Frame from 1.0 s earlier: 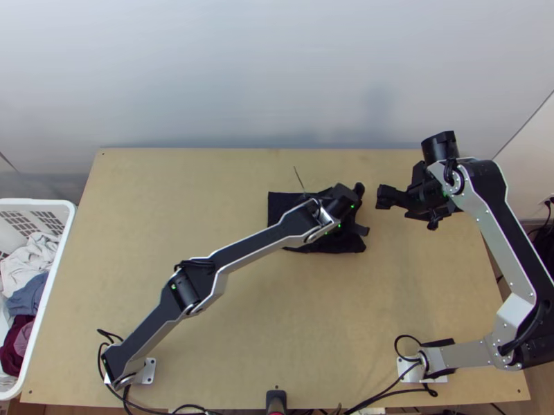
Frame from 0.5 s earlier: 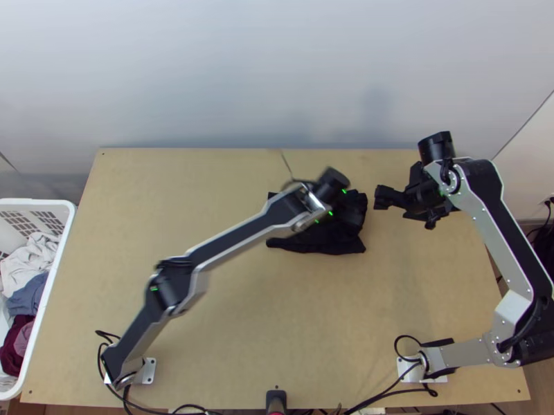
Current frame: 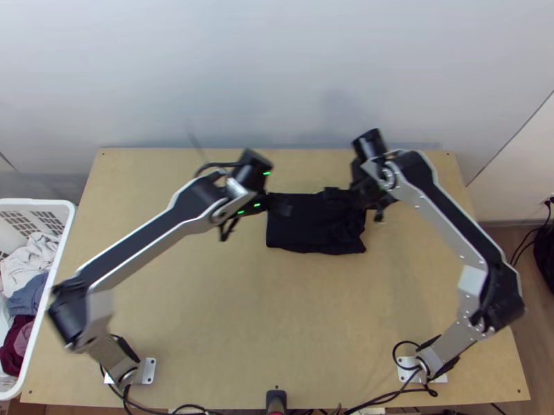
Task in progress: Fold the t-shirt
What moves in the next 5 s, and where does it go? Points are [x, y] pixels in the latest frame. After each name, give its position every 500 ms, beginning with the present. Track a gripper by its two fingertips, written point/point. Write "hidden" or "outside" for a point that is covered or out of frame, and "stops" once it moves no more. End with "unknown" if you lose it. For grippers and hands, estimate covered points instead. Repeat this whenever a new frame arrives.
black folded t-shirt: [317, 222] [317, 222] [322, 220] [346, 212] [384, 203] [423, 194] [438, 190] stops
robot's left gripper: [257, 194]/[287, 203] [199, 204]/[230, 206] [154, 213]/[185, 210] [141, 223]/[172, 218] [134, 228]/[165, 223] [127, 232]/[158, 226] [120, 230]/[151, 223] [104, 232]/[137, 226] [103, 242]/[136, 236] [100, 241]/[134, 237] [122, 248]/[154, 249]
robot's right gripper: [324, 206]/[356, 207] [296, 225]/[325, 217] [302, 238]/[329, 230] [336, 221]/[364, 220] [386, 199]/[413, 206] [413, 190]/[439, 200] [416, 169]/[444, 179] [392, 159]/[427, 164] [396, 208]/[433, 211] [408, 242]/[446, 244] [415, 246]/[453, 251]

